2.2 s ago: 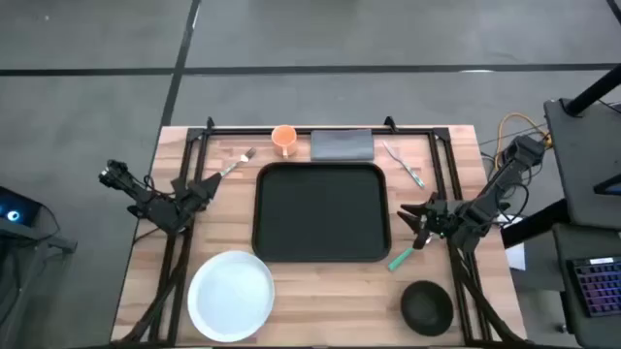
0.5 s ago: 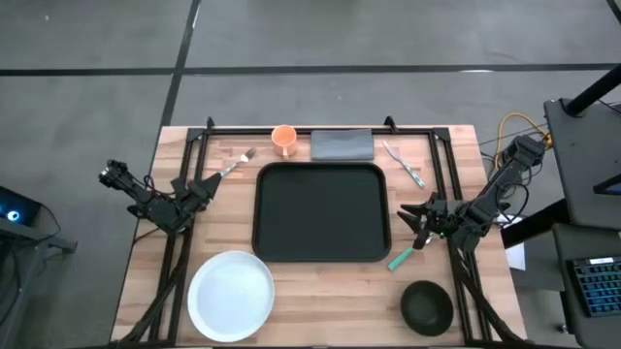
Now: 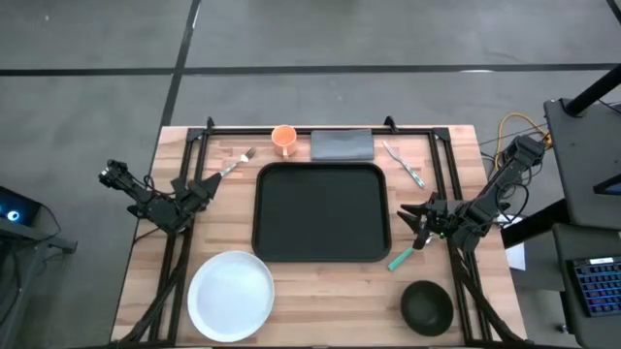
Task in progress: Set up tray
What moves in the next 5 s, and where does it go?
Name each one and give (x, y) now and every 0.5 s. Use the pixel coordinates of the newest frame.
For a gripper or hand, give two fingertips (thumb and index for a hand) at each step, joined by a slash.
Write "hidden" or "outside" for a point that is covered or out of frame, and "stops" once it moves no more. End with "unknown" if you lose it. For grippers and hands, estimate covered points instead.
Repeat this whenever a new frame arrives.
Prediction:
robot's left gripper: (220, 176)/(220, 173) (220, 176)/(220, 173) (220, 176)/(220, 173) (220, 176)/(220, 173) (220, 176)/(220, 173) (220, 175)/(220, 173) (221, 176)/(221, 174) (222, 177)/(222, 175) (236, 193)/(235, 191) (246, 216)/(246, 216) (246, 215)/(248, 215)
robot's right gripper: (397, 211)/(400, 206) (398, 211)/(400, 205) (398, 211)/(400, 206) (398, 211)/(400, 205) (398, 211)/(400, 205) (398, 211)/(400, 205) (398, 210)/(400, 204) (399, 198)/(403, 193) stops

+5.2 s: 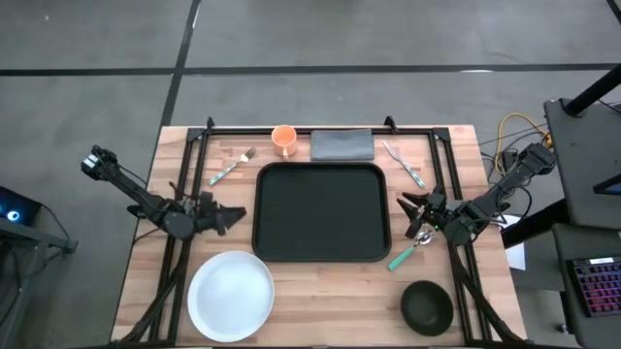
human hand: outside outside outside outside outside outside outside outside (269, 339)/(228, 331) (248, 343)/(244, 320) (246, 342)/(254, 315)
robot's left gripper: (245, 209)/(247, 212) (243, 202)/(247, 210) (243, 194)/(247, 203) (244, 181)/(251, 190) (251, 189)/(258, 198) (242, 176)/(251, 183) (256, 149)/(264, 157) (268, 134)/(272, 143) (262, 114)/(263, 123) (271, 124)/(266, 132) (274, 131)/(269, 138)
robot's right gripper: (398, 198)/(401, 193) (393, 209)/(395, 203) (401, 195)/(405, 185) (385, 204)/(390, 191) (367, 219)/(373, 206) (341, 175)/(349, 167) (329, 188)/(335, 178) (328, 197)/(333, 186) (328, 209)/(332, 196) (331, 214)/(334, 202) (333, 217)/(336, 204)

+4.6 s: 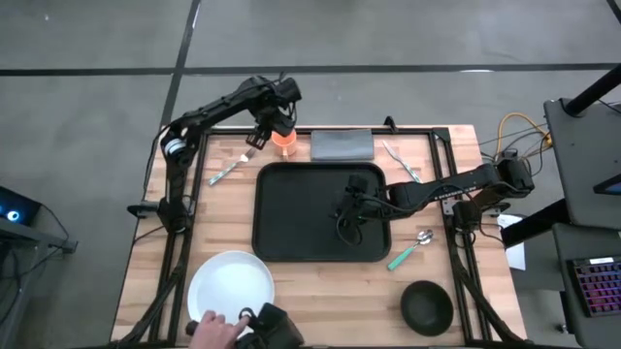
orange mug: (284, 140) (284, 140) (284, 138) (283, 137) (282, 135) (274, 170) (273, 176) stops
human hand: (243, 344)/(247, 317) (246, 341)/(256, 314) (249, 344)/(255, 324) (252, 344)/(250, 333) (255, 345)/(244, 341) outside outside outside outside outside outside
robot's left gripper: (270, 127)/(266, 135) (275, 131)/(270, 139) (280, 140)/(275, 147) (280, 143)/(279, 144) (276, 146)/(276, 146) (264, 179)/(264, 179) (260, 174)/(260, 174) (263, 178)/(263, 178) (267, 174)/(265, 176) (254, 181)/(251, 185) (241, 226)/(238, 230)
robot's right gripper: (331, 214)/(334, 202) (334, 217)/(337, 205) (335, 218)/(339, 205) (335, 219)/(339, 207) (336, 222)/(338, 210) (335, 224)/(338, 212) (333, 227)/(336, 215) (333, 227)/(336, 215) (334, 230)/(336, 217) stops

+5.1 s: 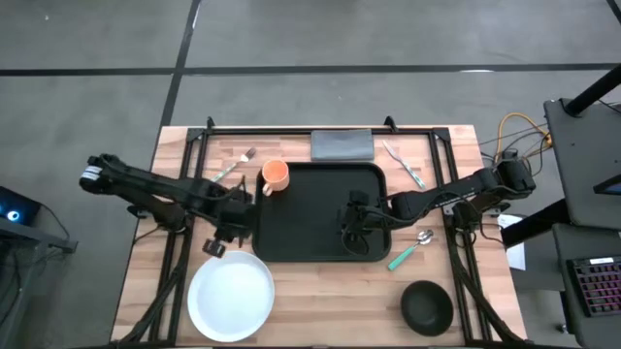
white plate: (231, 296) (231, 296) (231, 296) (231, 297) (232, 301) (237, 298) (261, 265) (283, 232) (300, 211) (315, 205) (310, 207)
robot's left gripper: (241, 228)/(238, 233) (232, 237)/(232, 242) (225, 249)/(225, 254) (222, 252)/(223, 257) (226, 255)/(226, 255) (227, 258)/(227, 259) (246, 228)/(246, 228) (264, 185)/(264, 185) (281, 174)/(281, 174) (298, 166)/(298, 166) (293, 170)/(293, 170)
robot's right gripper: (337, 232)/(338, 219) (336, 237)/(337, 225) (337, 239)/(338, 226) (337, 239)/(338, 226) (337, 239)/(338, 226) (337, 239)/(338, 226) (337, 227)/(339, 214) (365, 202)/(371, 189) (367, 232)/(364, 218) (358, 246)/(351, 232) (342, 251)/(336, 239)

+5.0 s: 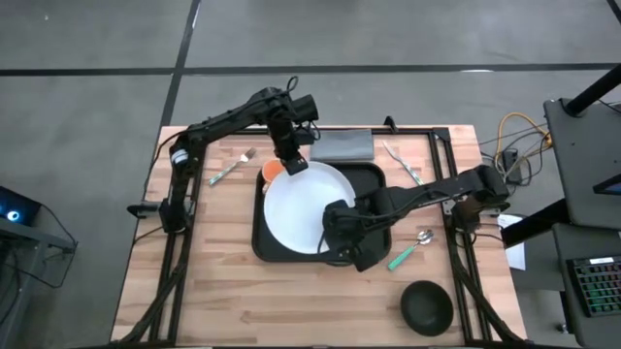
white plate: (310, 207) (308, 209) (307, 210) (306, 209) (306, 205) (308, 206) (317, 209) (328, 202) (328, 202) (324, 206) (321, 209)
robot's left gripper: (293, 170)/(293, 170) (291, 170)/(291, 170) (292, 171)/(292, 171) (292, 171)/(292, 171) (290, 166)/(290, 166) (291, 165)/(291, 166) (288, 162)/(290, 168) (260, 144)/(262, 151) (245, 135)/(248, 142) stops
robot's right gripper: (342, 251)/(336, 239) (339, 248)/(333, 235) (333, 248)/(327, 236) (331, 249)/(327, 239) (331, 247)/(326, 236) (327, 242)/(327, 241) (331, 242)/(331, 242) (333, 234)/(333, 234) (329, 234)/(329, 233) (326, 239)/(326, 239) (324, 244)/(324, 244)

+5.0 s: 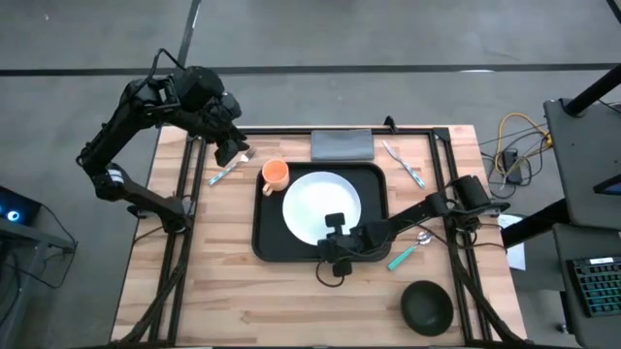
black bowl: (427, 308) (427, 308) (427, 308) (427, 308) (427, 308) (427, 308) (427, 308) (427, 308) (427, 308) (407, 284) (382, 253)
robot's right gripper: (324, 244)/(324, 244) (323, 248)/(323, 248) (318, 252)/(317, 247) (312, 253)/(311, 246) (350, 256)/(351, 249) (398, 304)/(402, 295) (430, 295)/(435, 288) (435, 286)/(440, 279) (430, 287)/(435, 281) (431, 281)/(431, 281) (416, 258)/(416, 258)

